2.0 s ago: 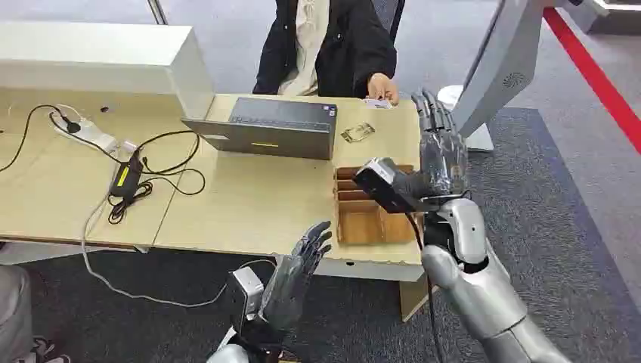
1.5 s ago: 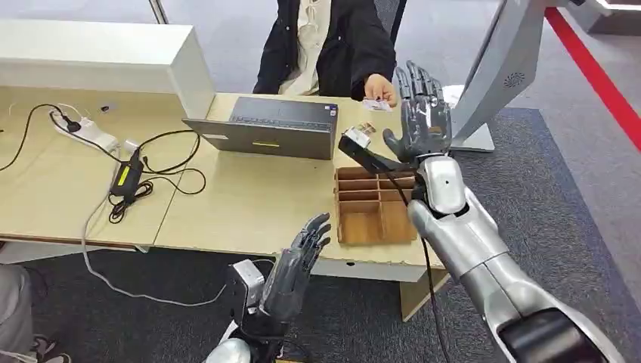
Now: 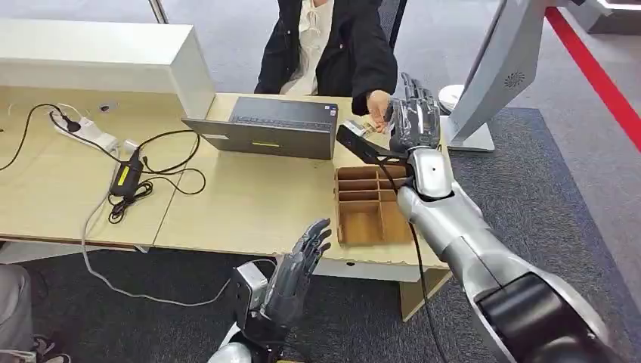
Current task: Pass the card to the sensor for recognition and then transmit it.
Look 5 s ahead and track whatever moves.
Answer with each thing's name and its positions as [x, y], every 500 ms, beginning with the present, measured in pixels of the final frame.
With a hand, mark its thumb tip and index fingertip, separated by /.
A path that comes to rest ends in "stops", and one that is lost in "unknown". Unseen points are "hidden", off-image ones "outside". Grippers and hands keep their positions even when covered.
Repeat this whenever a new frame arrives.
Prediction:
white ID card: [391, 125] [389, 131] [442, 136] [477, 153] [479, 181] [465, 202] [452, 211] [442, 213] [438, 214] [446, 194] [457, 169]
yellow patterned card: [358, 132] [358, 132] [355, 131] [354, 130] [354, 130] [354, 131] [355, 131] [357, 123] [362, 113] [362, 118] [360, 127]
left robot hand: [297, 248]/[330, 221] [294, 249]/[324, 224] [292, 254]/[321, 230] [290, 255]/[318, 232] stops
right robot hand: [389, 127]/[392, 112] [384, 132]/[382, 120] [440, 139]/[437, 126] [475, 157]/[474, 145] [477, 185]/[475, 174] [465, 206]/[463, 196] [456, 216]/[454, 206] [446, 219]/[444, 210] [440, 221]/[435, 213] [447, 201]/[442, 191] [457, 175]/[452, 163]
human hand on the right: [380, 124]/[387, 121] [355, 89]/[368, 107] [350, 114]/[357, 126] [351, 119]/[357, 130] [355, 118]/[360, 128] [348, 125]/[353, 133] [347, 124]/[353, 133] [347, 120]/[359, 125] [353, 107]/[364, 104] [353, 112]/[363, 112] [350, 121]/[360, 127]

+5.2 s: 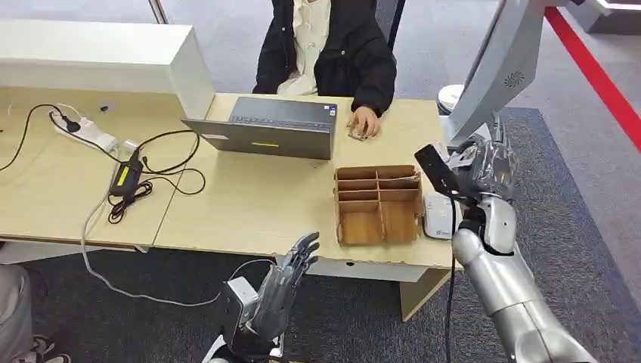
white ID card: [462, 158] [426, 127] [408, 112] [403, 113] [391, 106] [381, 113] [372, 120] [365, 125] stops
left robot hand: [289, 257]/[319, 235] [299, 254]/[332, 232] [303, 252]/[337, 229] [306, 251]/[341, 229] [308, 252]/[341, 229] [304, 253]/[336, 231] [300, 255]/[331, 232] [297, 256]/[327, 234] stops
right robot hand: [461, 164]/[456, 151] [424, 132]/[418, 121] [410, 118]/[405, 108] [411, 126]/[412, 109] [416, 143]/[426, 96] [410, 155]/[415, 107] [403, 168]/[404, 118] [395, 179]/[394, 128] [383, 186]/[388, 130] [389, 191]/[396, 134] [403, 193]/[410, 137]
human hand on the right: [350, 124]/[360, 133] [368, 86]/[384, 100] [382, 94]/[399, 106] [392, 105]/[403, 115] [393, 95]/[404, 103] [387, 96]/[396, 104] [381, 96]/[388, 104] [377, 96]/[382, 104] stops

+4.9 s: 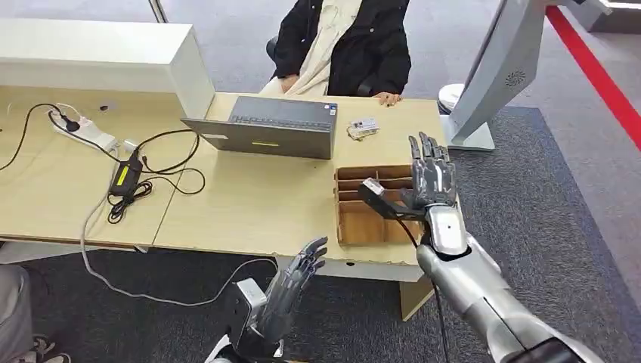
tan key card: [400, 180] [400, 180] [400, 180] [400, 180] [400, 179] [401, 178] [403, 178] [400, 170] [400, 136] [405, 128] [410, 120]
left robot hand: [296, 260]/[327, 239] [295, 259]/[325, 238] [296, 259]/[326, 238] [296, 260]/[327, 238] [296, 260]/[327, 238] [296, 260]/[327, 238] [296, 260]/[327, 239] [297, 260]/[327, 239] [299, 260]/[330, 238] [306, 259]/[338, 238] [312, 259]/[346, 238]
right robot hand: [404, 194]/[411, 137] [399, 191]/[406, 135] [395, 191]/[401, 137] [395, 194]/[401, 140] [396, 193]/[402, 142] [400, 189]/[402, 155] [404, 185]/[403, 168] [398, 176]/[398, 159] [402, 139]/[398, 123] [407, 132]/[404, 116] [412, 124]/[410, 108]
human hand on the right: [377, 96]/[382, 104] [377, 96]/[382, 104] [377, 96]/[382, 104] [377, 96]/[382, 104] [377, 96]/[382, 104] [377, 96]/[382, 104] [377, 96]/[382, 104] [373, 96]/[381, 103] [373, 68]/[382, 81] [387, 87]/[388, 96] [402, 105]/[394, 111]

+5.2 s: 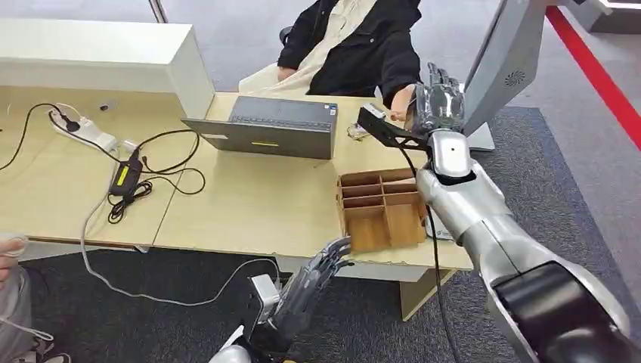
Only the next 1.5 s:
tan key card: [413, 117] [420, 115] [397, 107] [383, 101]
right robot hand: [414, 121]/[413, 105] [421, 121]/[422, 104] [406, 123]/[417, 79] [397, 124]/[414, 63]
human hand on the right: [408, 112]/[397, 117] [414, 123]/[420, 119] [401, 110]/[400, 112] [394, 102]/[389, 108]

